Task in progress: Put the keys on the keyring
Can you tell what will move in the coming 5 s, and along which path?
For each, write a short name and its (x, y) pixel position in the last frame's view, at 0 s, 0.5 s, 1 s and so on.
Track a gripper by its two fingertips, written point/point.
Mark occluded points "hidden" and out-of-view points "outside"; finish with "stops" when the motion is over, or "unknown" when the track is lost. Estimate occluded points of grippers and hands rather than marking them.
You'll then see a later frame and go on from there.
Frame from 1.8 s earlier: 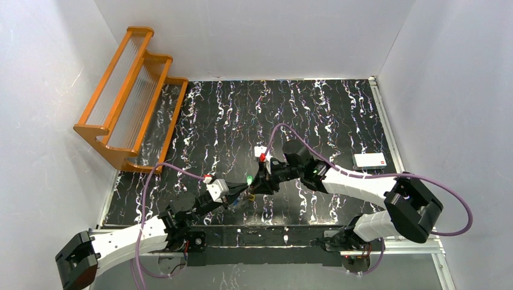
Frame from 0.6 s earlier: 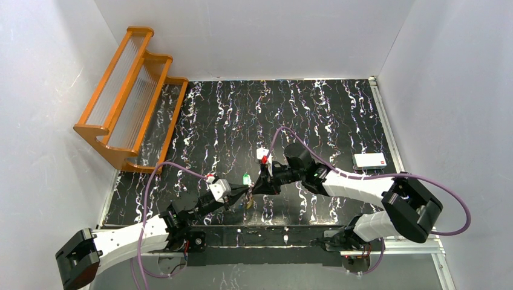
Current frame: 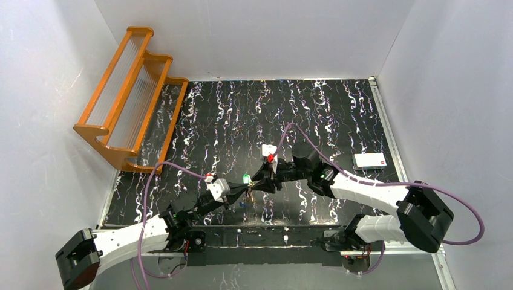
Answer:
large metal keyring plate: (248, 193) (248, 193) (248, 194) (248, 194) (250, 194) (252, 195) (252, 199) (251, 206) stops
key with blue tag: (243, 204) (243, 205) (244, 205) (246, 204) hidden (255, 203) (256, 209) (251, 217) hidden hidden hidden
key with yellow tag: (251, 197) (250, 199) (250, 201) (251, 200) (254, 201) (254, 200) (255, 207) (253, 216) (251, 216) (252, 216) hidden
robot's left gripper: (249, 185)/(249, 185) (249, 186)/(249, 186) (249, 186)/(249, 186) (250, 187)/(250, 187) (250, 187)/(251, 189) (248, 184)/(250, 188) (247, 190)/(248, 194) (248, 198)/(250, 201) (250, 201)/(251, 205) (249, 202)/(251, 206) (251, 202)/(251, 202)
robot's right gripper: (251, 188)/(251, 179) (251, 187)/(251, 184) (250, 186)/(250, 186) (251, 188)/(251, 184) (252, 188)/(252, 188) (254, 186)/(254, 186) (252, 190)/(252, 190) (252, 202)/(252, 202) stops

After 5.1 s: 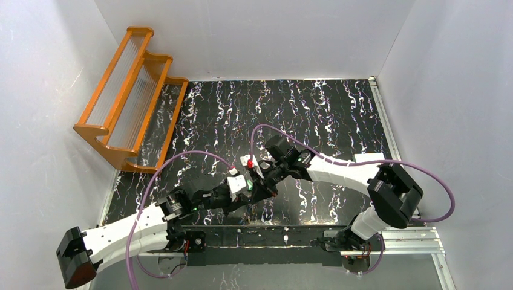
large metal keyring plate: (252, 208) (251, 204) (249, 199) (249, 197) (251, 196) (249, 195) stops
key with blue tag: hidden hidden (249, 214) (251, 209) (256, 206) (250, 207) (251, 206) (250, 205) (246, 203) stops
key with yellow tag: hidden hidden (253, 207) (254, 201) (258, 197) (253, 198) (254, 196) (254, 196) (253, 197) (252, 199) (250, 201)
robot's left gripper: (251, 202)/(251, 202) (249, 195)/(249, 195) (249, 191)/(249, 191) (249, 187)/(249, 187) (248, 186)/(248, 186) stops
robot's right gripper: (250, 202)/(250, 202) (249, 197)/(248, 188) (250, 190)/(250, 185) (252, 194)/(252, 191) (251, 194)/(251, 187) (253, 186)/(254, 171) (252, 184)/(252, 179) (251, 183)/(251, 170) (250, 188)/(249, 176) (248, 187)/(247, 181) (247, 183)/(247, 183)

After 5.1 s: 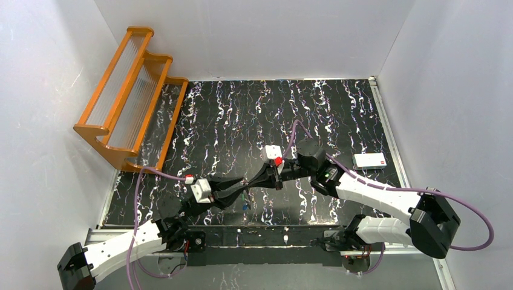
large metal keyring plate: (247, 194) (249, 198) (252, 203) (251, 207) (250, 208) (250, 207) (250, 206) (250, 205) (249, 202) (249, 199) (249, 197)
key with blue tag: (246, 206) (249, 209) (252, 212) (252, 218) (253, 220) (250, 220) (247, 218) (245, 217) (246, 214) stops
key with yellow tag: (249, 201) (254, 207) (258, 213) (255, 212) (254, 212) (252, 213) (252, 212) (252, 210) (251, 208) (251, 205) (252, 201)
robot's left gripper: (244, 180)/(247, 185) (241, 171)/(245, 180) (243, 186)/(246, 194) (251, 195)/(252, 200) (247, 193)/(249, 199) (249, 198)/(250, 200) (249, 196)/(250, 197) (250, 196)/(250, 196) (249, 193)/(249, 193) (245, 191)/(245, 191) (246, 187)/(246, 187)
robot's right gripper: (248, 184)/(248, 184) (252, 185)/(252, 185) (252, 198)/(252, 198) (250, 201)/(250, 201) (249, 200)/(249, 200) (248, 200)/(248, 200) (249, 198)/(249, 198) (249, 196)/(249, 196) (249, 192)/(248, 182) (250, 193)/(249, 184) (247, 191)/(247, 188)

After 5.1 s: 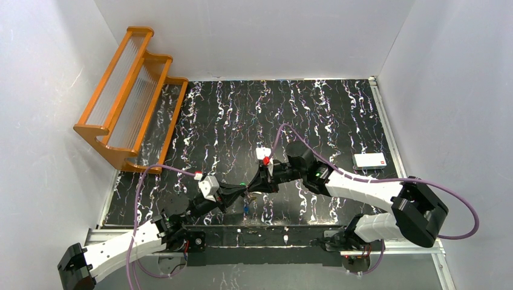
large metal keyring plate: (249, 196) (245, 195) (250, 188) (259, 165) (254, 152) (248, 149) (253, 162) stops
key with green tag: (243, 186) (246, 185) (245, 185) (269, 170) (260, 151) (247, 136) (253, 138) (258, 139) stops
key with blue tag: (246, 210) (238, 204) hidden (252, 159) (246, 155) (242, 156) (252, 179) (255, 186) stops
key with yellow tag: (252, 200) hidden (253, 191) (262, 167) (256, 155) (250, 156) (261, 180) (265, 179) stops
robot's left gripper: (246, 187)/(246, 187) (244, 182)/(247, 187) (238, 172)/(251, 190) (233, 167)/(248, 181) (228, 167)/(245, 176) (229, 169)/(246, 177) (228, 172)/(247, 177) (231, 169)/(251, 174) (198, 146)/(219, 145) (185, 148)/(206, 147) (177, 151)/(198, 149)
robot's right gripper: (247, 191)/(247, 188) (248, 187)/(248, 187) (250, 181)/(250, 181) (263, 156)/(263, 156) (253, 121)/(253, 121) (251, 143)/(251, 143) (263, 167)/(267, 159) (266, 162)/(276, 148) (295, 137)/(311, 131) (318, 149)/(339, 147) (326, 148)/(348, 147)

